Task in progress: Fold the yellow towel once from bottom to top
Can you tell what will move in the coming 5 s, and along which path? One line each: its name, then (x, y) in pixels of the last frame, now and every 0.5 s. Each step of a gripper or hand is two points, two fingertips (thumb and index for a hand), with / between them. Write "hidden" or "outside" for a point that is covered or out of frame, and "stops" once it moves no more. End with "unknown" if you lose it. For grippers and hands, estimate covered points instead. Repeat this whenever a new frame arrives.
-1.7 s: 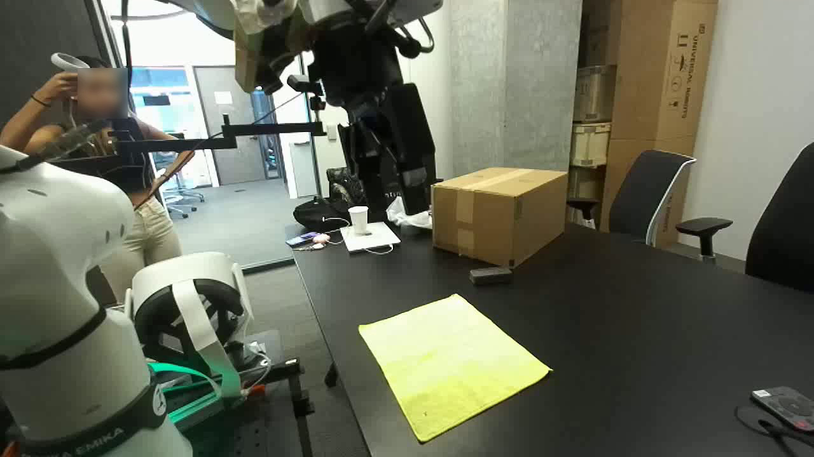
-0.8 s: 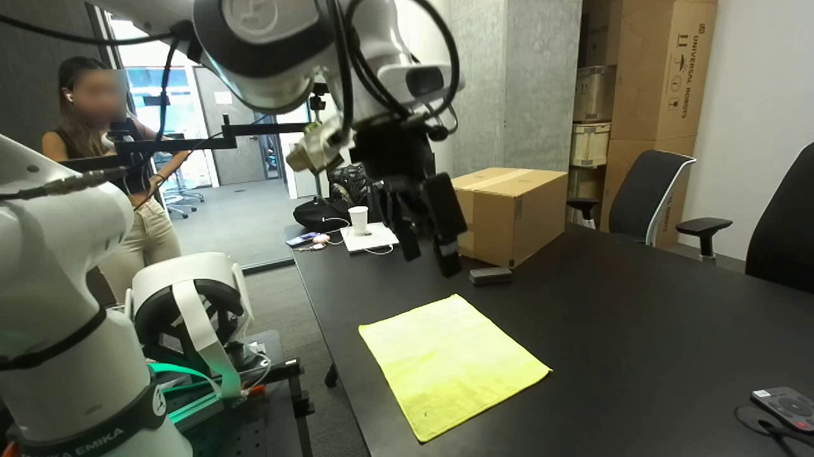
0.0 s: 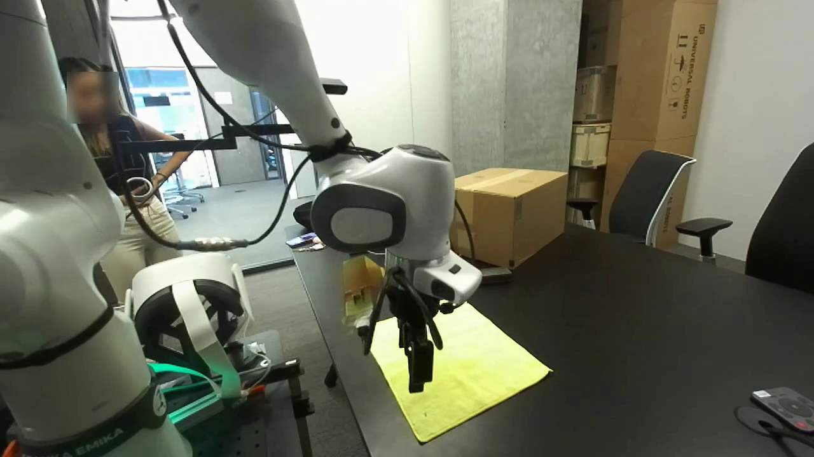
white VR controller: (137, 192) (134, 191) (132, 192) (131, 198) (133, 200) (136, 197) (140, 194) (142, 191) (141, 189) (141, 188) (152, 181)
human hand on the left: (135, 196)/(144, 202) (133, 193)/(141, 201) (131, 193)/(138, 202) (131, 198)/(138, 206) (133, 200)/(139, 208) (136, 198)/(143, 205) (140, 194)/(147, 202) (142, 191)/(150, 199) (140, 190)/(148, 198) (140, 189)/(147, 197) (150, 184)/(160, 191)
gripper: (417, 388)/(405, 348) (426, 397)/(418, 355) (422, 422)/(412, 378) (425, 431)/(410, 388) (429, 453)/(412, 409) (439, 451)/(421, 408) (439, 448)/(420, 406) (434, 443)/(416, 408) (425, 427)/(419, 416) (423, 430)/(419, 426) (432, 431)/(429, 426)

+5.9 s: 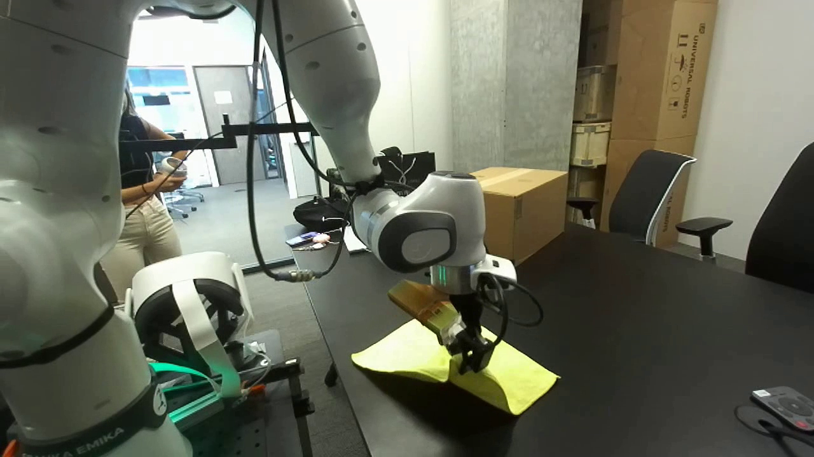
white VR controller: (172, 170) (194, 176) (201, 176) (194, 169) (181, 163) (172, 163) (164, 163) (157, 166) (157, 171) (158, 176) (159, 179)
human hand on the left: (169, 174)/(182, 182) (191, 180)/(205, 185) (198, 180)/(211, 183) (191, 173)/(204, 177) (179, 168)/(190, 173) (171, 167)/(182, 172) (164, 166)/(175, 172) (157, 168)/(168, 174) (155, 174)/(167, 180) (154, 179)/(165, 186) (158, 182)/(169, 189)
human hand on the right: outside outside outside outside outside outside outside (171, 201)/(175, 208) (173, 223)/(179, 230) (175, 241)/(181, 249) (172, 242)/(177, 250)
gripper: (465, 376)/(461, 372) (495, 340)/(490, 337) (501, 337)/(496, 335) (516, 329)/(499, 322) (520, 328)/(489, 315) (471, 352)/(443, 338) (436, 346)/(406, 335) (418, 337)/(384, 333) (408, 348)/(368, 351) (400, 354)/(362, 364) (384, 357)/(352, 374)

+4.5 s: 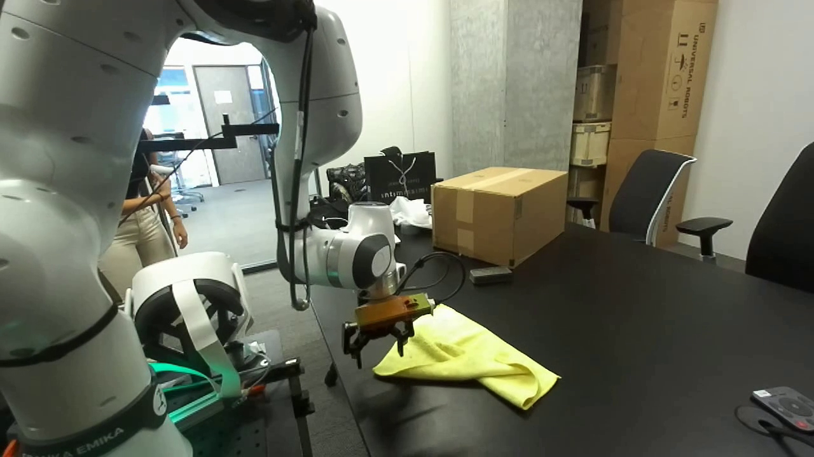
yellow towel: (466, 357) (466, 357) (466, 357) (466, 357) (466, 357) (466, 357) (466, 357) (470, 357) (474, 357) (483, 357) (483, 353)
white VR controller: (158, 176) (159, 179) (159, 180) (158, 183) (158, 185) (163, 184) (168, 182) (171, 179) (178, 174) (194, 163) (204, 163)
human hand on the left: (154, 179)/(165, 187) (158, 182)/(169, 189) (159, 184)/(172, 189) (159, 186)/(171, 191) (160, 188)/(171, 193) (164, 186)/(175, 191) (167, 185)/(179, 189) (170, 182)/(183, 185) (176, 175)/(188, 179) (193, 166)/(204, 169) (204, 165)/(215, 169)
gripper: (399, 354)/(361, 365) (384, 357)/(353, 375) (398, 353)/(374, 376) (408, 357)/(386, 382) (411, 363)/(389, 388) (409, 363)/(385, 387) (412, 363)/(395, 378) (411, 364)/(410, 365) (420, 361)/(419, 362) (439, 340)/(438, 340) (447, 314)/(446, 315)

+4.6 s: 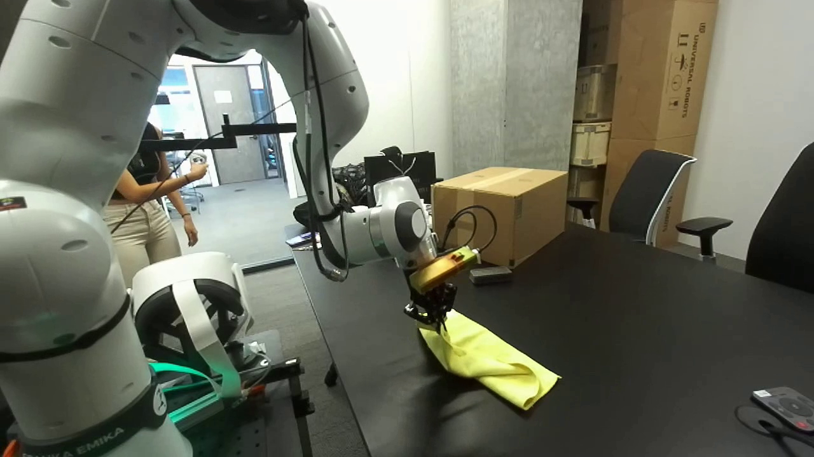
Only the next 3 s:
white VR controller: (197, 161) (206, 163) (215, 165) (217, 157) (180, 139) (144, 107) (122, 65)
human hand on the left: (196, 164)/(207, 168) (206, 166)/(217, 169) (216, 168)/(226, 171) (218, 159)/(229, 160) outside outside (112, 74)/(122, 79)
gripper: (443, 333)/(441, 334) (446, 312)/(445, 313) (445, 299)/(444, 300) (459, 286)/(451, 292) (473, 267)/(449, 282) (512, 270)/(473, 285) (488, 240)/(442, 250)

